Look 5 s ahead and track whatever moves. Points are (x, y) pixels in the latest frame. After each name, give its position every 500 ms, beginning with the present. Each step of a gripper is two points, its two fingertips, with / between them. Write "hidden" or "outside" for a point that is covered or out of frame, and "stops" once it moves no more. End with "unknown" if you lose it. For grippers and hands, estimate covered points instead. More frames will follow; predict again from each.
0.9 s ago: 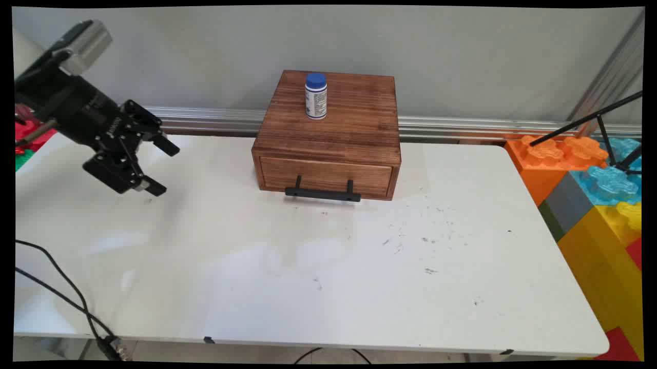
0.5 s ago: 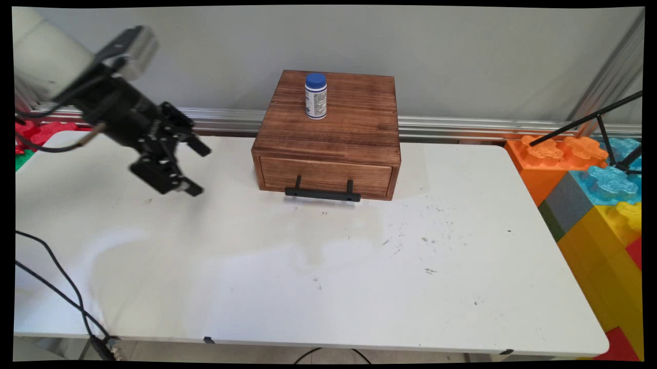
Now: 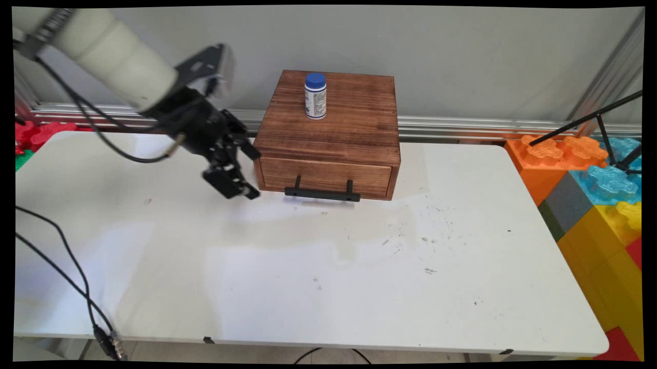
wooden drawer with black handle: (327, 144) (327, 144) (327, 144) (327, 144) (327, 147) (326, 156) (326, 165) (324, 177) (323, 193) (321, 209) (320, 219)
blue snack box: hidden hidden hidden hidden hidden hidden hidden (336, 169) (334, 183) (332, 198) (331, 206)
yellow and green snack packet: hidden hidden hidden hidden hidden hidden hidden (345, 186) (344, 203) (343, 219) (342, 228)
black robot gripper: (257, 157)/(255, 196) (294, 169)/(293, 206) (313, 177)/(310, 213) (321, 185)/(316, 221) (322, 196)/(318, 232) (318, 208)/(314, 247) (315, 220)/(311, 261) (310, 237)/(305, 280) (306, 259)/(299, 305) (301, 280)/(292, 330) (298, 293)/(288, 345)

